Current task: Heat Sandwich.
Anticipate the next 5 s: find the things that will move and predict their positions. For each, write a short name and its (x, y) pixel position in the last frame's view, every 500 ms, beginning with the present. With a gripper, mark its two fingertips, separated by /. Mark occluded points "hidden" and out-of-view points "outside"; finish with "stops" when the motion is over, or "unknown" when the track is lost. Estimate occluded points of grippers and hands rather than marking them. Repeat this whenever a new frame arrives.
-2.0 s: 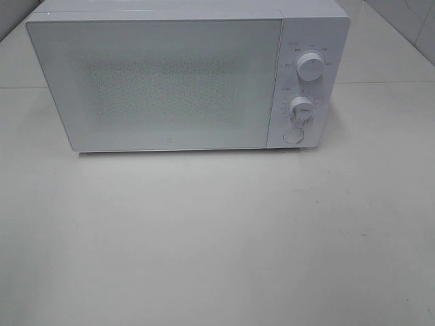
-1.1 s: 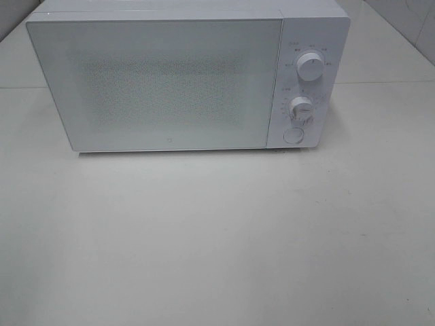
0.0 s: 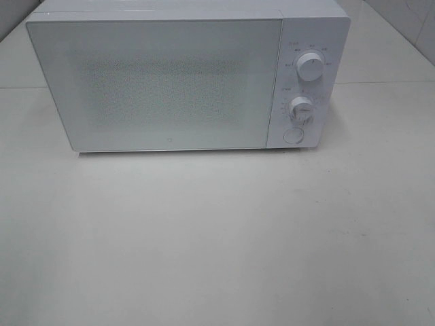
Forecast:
black robot gripper: outside outside (434, 84)/(430, 66) (401, 97)/(391, 70) (378, 127)/(374, 98) (349, 159)/(351, 130) (315, 181)/(321, 151) (314, 179)/(318, 152) (327, 172)/(326, 145) (336, 185)/(338, 146) (336, 167)/(336, 162)

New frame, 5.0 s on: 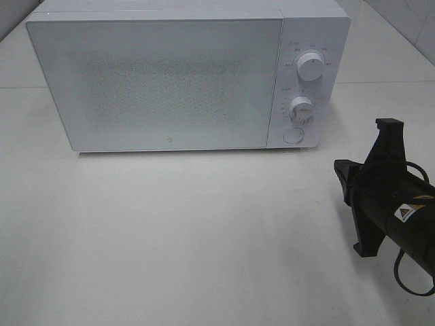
white microwave door: (162, 86) (162, 86) (162, 86) (162, 86) (162, 86) (162, 86) (143, 106) (120, 131) (97, 157) (92, 162) (92, 162)
black robot gripper: (336, 167)/(336, 162) (317, 160)/(317, 156) (298, 153)/(298, 149) (289, 142)/(289, 137) (287, 137)/(287, 133) (291, 137)/(291, 133) (291, 136)/(291, 132) (290, 136)/(290, 132) (288, 136)/(288, 132) (288, 135)/(288, 131) (288, 130)/(288, 126)

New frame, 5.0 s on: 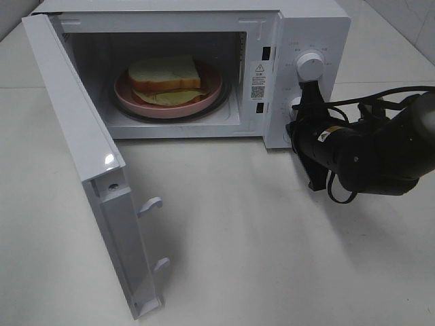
black robot gripper: (288, 130)/(288, 126) (289, 134)/(290, 131) (289, 153)/(291, 150) (293, 172)/(296, 169) (311, 187)/(314, 185) (322, 183)/(325, 181) (338, 190)/(341, 187) (339, 204)/(341, 202) (325, 190)/(327, 187) (283, 166)/(285, 163) (252, 147)/(254, 142)

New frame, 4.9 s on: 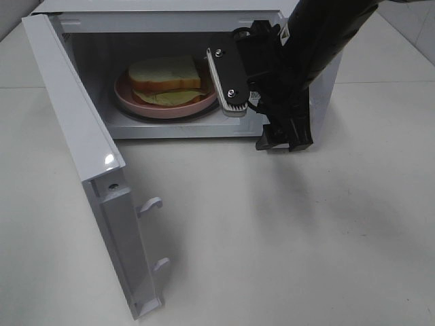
pink plate with sandwich: (168, 88) (168, 88) (168, 88) (168, 88) (168, 88) (173, 88) (181, 86) (180, 88) (179, 90) (177, 90) (181, 99)
black robot gripper: (257, 149)/(259, 145) (231, 140)/(233, 133) (203, 136)/(205, 122) (185, 132)/(187, 112) (181, 127)/(182, 107) (186, 118)/(186, 110) (190, 120)/(190, 114) (192, 121)/(193, 116) (201, 123)/(202, 118) (214, 123)/(215, 118) (229, 130)/(231, 125)

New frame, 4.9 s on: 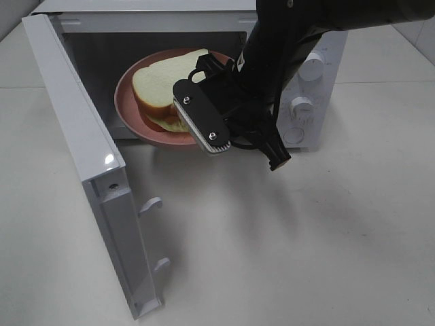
pink plate with sandwich: (180, 96) (187, 109) (213, 121) (258, 131) (316, 141) (374, 151) (404, 155) (427, 158) (433, 154) (434, 156) (434, 159)
black robot gripper: (226, 128)/(228, 122) (241, 140)/(243, 134) (273, 152)/(275, 146) outside outside outside outside (432, 209)/(432, 202) (429, 197)/(431, 190) (432, 192)/(433, 185) (431, 190)/(432, 184)

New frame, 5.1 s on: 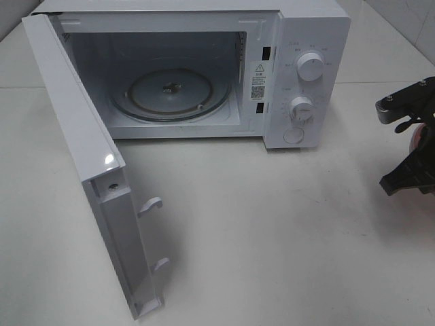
pink plate with sandwich: (434, 160) hidden (434, 194) (434, 194) (434, 188) stops
black robot gripper: (431, 190)/(432, 183) (429, 200)/(430, 193) (423, 209)/(424, 202) (418, 214)/(424, 203) (411, 205)/(422, 191) (406, 188)/(414, 171) (412, 188)/(414, 170) (420, 192)/(416, 176) outside outside outside

